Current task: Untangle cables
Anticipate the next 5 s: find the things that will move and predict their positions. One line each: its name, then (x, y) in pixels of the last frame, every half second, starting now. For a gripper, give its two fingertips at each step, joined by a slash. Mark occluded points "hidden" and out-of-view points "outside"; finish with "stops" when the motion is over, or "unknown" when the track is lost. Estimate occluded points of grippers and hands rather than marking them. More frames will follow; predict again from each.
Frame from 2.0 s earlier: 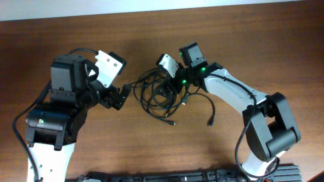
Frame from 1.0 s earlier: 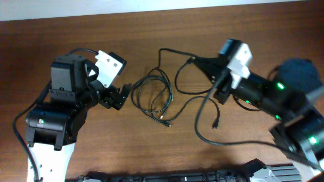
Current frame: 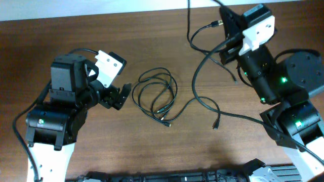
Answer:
black cable 1: (209, 40) hidden (313, 114) (311, 107) (310, 103) stops
black cable 2: (171, 100) (171, 100) (171, 100) (171, 100) (171, 100) (171, 100) (171, 100) (172, 95) (174, 87) (177, 84) (180, 85)
black cable 3: (154, 95) (154, 95) (154, 95) (154, 95) (154, 95) (154, 95) (154, 95) (154, 87) (154, 75) (158, 72) (163, 75)
robot's right gripper: (225, 7)/(226, 7) outside outside outside (246, 52)/(266, 57) (174, 77)/(190, 70) (162, 80)/(173, 66) (156, 74)/(156, 73) (156, 63)/(156, 63) (183, 33)/(183, 32) (182, 33)/(183, 33)

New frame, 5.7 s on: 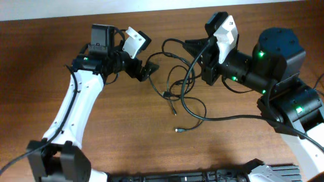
black cable 2: (185, 86) (190, 73) (233, 73) (276, 70) (279, 69) (282, 67) (287, 58) (289, 54) stops
black cable 3: (171, 80) (143, 71) (111, 73) (104, 78) (127, 82) (151, 87) (166, 90) (169, 94) (176, 90) (191, 73) (205, 56)
robot's left gripper: (142, 52)/(159, 67) (118, 64)/(118, 64) (80, 71)/(80, 71) (65, 71)/(65, 71) (115, 73)/(115, 73) (142, 74)/(142, 74) (146, 73)/(146, 73) (160, 76)/(160, 76) (151, 67)/(151, 67) (154, 41)/(154, 41) (183, 45)/(183, 45)
robot's right gripper: (185, 44)/(185, 44) (225, 28)/(225, 28) outside outside outside (322, 19)/(322, 19) (291, 24)/(319, 30) (211, 48)/(225, 32) (186, 67)/(201, 47) (179, 73)/(195, 50) (182, 67)/(189, 57)

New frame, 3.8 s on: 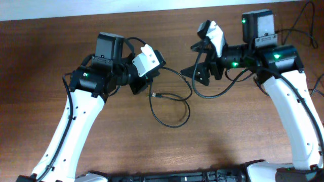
black cable 3: (171, 97) (185, 80) (199, 63) (201, 62) (226, 69) (259, 70) (283, 68) (283, 67) (283, 67) (282, 67) (282, 64)
robot's left gripper: (159, 73)/(159, 73) (146, 45)/(146, 45) (179, 44)/(179, 44) (184, 46)/(185, 46) (155, 63)/(179, 66) (125, 61)/(154, 67) stops
robot's right gripper: (182, 71)/(190, 49) (188, 67)/(206, 46) (178, 73)/(193, 51) (185, 62)/(185, 62) (221, 47)/(221, 46) (269, 22)/(269, 22) (294, 30)/(294, 30) stops

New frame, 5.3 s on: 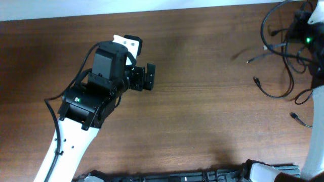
black cable 3: (283, 53) (276, 51) (268, 57) stops
robot's right gripper: (296, 13)/(296, 13) (284, 24)/(286, 25) (258, 42)/(274, 44) (220, 74)/(237, 68) (205, 82)/(226, 72) (199, 81)/(222, 71) (199, 81)/(222, 71) (205, 80)/(230, 70) (207, 83)/(233, 70) (208, 99)/(233, 87) (214, 105)/(239, 95)

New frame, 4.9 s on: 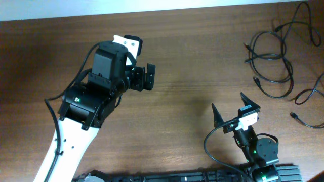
robot's left gripper: (125, 61)/(154, 67) (125, 61)/(154, 67) (125, 61)/(154, 67) (125, 61)/(154, 67) (115, 70)/(144, 78) (109, 94)/(137, 104) (99, 105)/(126, 111) (94, 105)/(122, 109) stops
robot's right gripper: (213, 103)/(239, 93) (224, 100)/(251, 96) stops

